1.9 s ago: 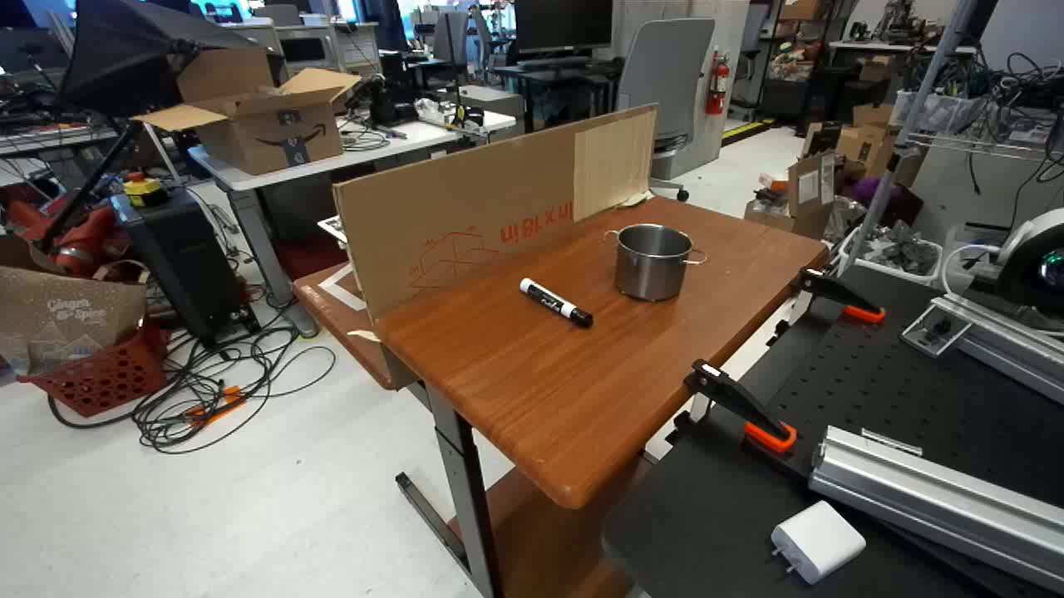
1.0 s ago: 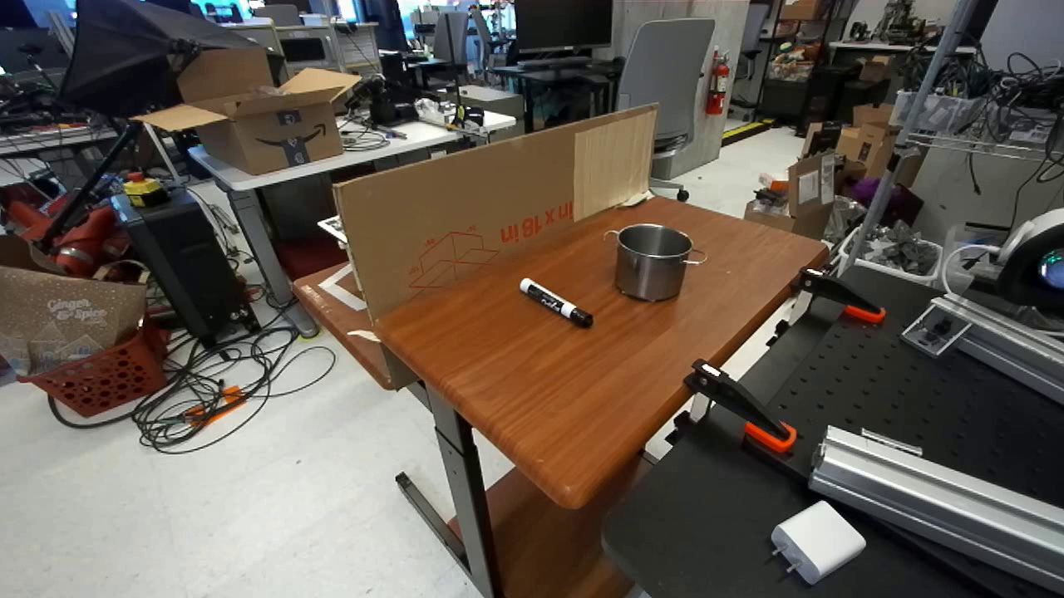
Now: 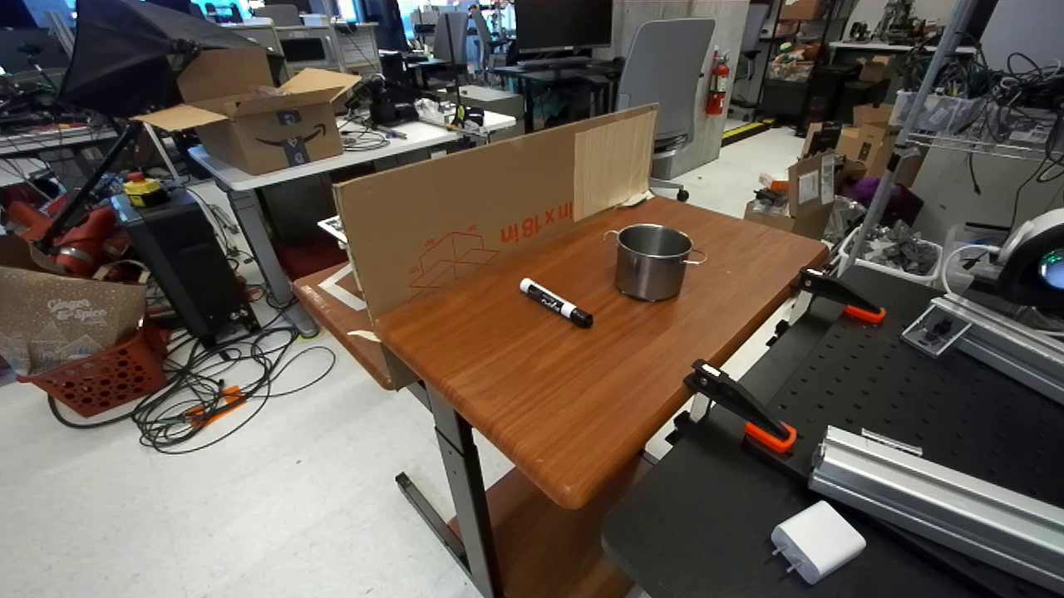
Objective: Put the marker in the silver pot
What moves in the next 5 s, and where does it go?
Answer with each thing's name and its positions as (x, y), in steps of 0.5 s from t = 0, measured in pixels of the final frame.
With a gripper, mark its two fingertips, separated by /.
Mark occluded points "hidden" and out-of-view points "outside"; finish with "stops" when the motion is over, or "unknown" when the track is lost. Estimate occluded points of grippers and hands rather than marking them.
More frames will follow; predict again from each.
gripper: outside outside outside outside outside outside outside (766, 4)/(705, 0) (689, 102)/(630, 115) (642, 151)/(585, 177) (605, 188)/(551, 218)

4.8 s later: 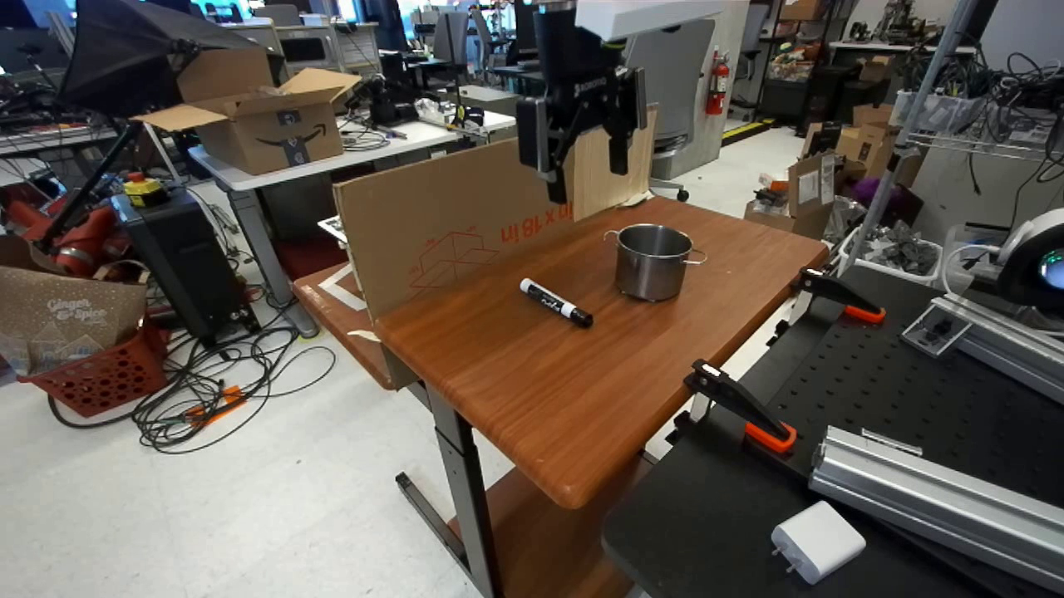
black and white marker: (557, 302) (557, 302) (557, 302) (557, 302) (557, 302) (564, 263) (571, 223) (578, 186) (598, 182) (613, 189) (625, 206)
gripper: (618, 172)/(562, 200) (592, 215)/(539, 247) (580, 241)/(531, 274) (579, 262)/(534, 300) (564, 276)/(536, 301) (551, 276)/(541, 284) (539, 213)/(528, 220) (565, 167)/(553, 172) (589, 158)/(577, 161) (606, 153)/(593, 156) (619, 180)/(607, 183)

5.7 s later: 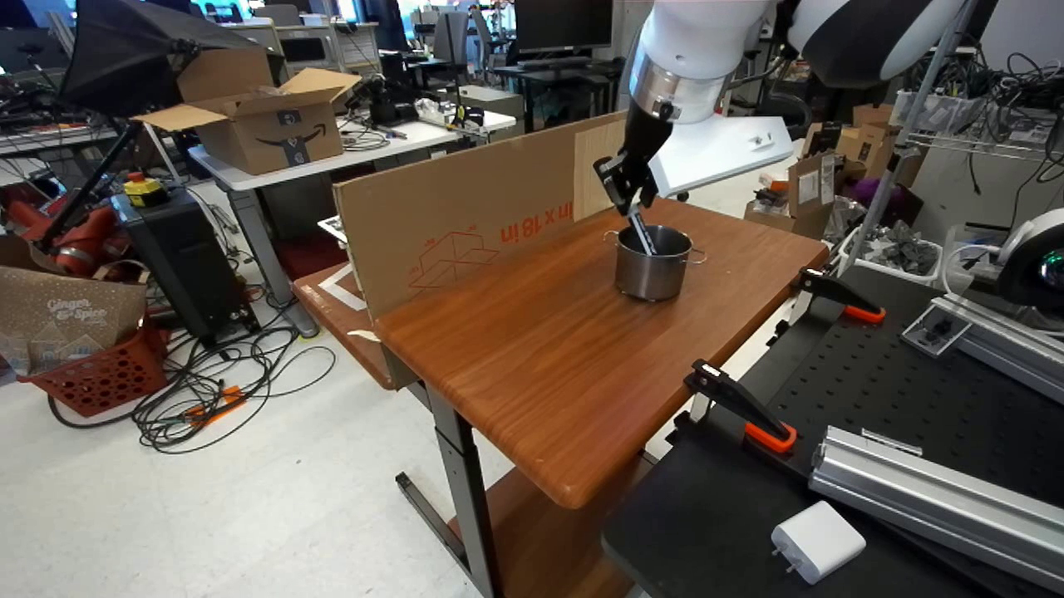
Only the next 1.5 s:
gripper: (641, 202)/(620, 209) (664, 199)/(613, 217) (683, 197)/(626, 220) (687, 167)/(629, 190)

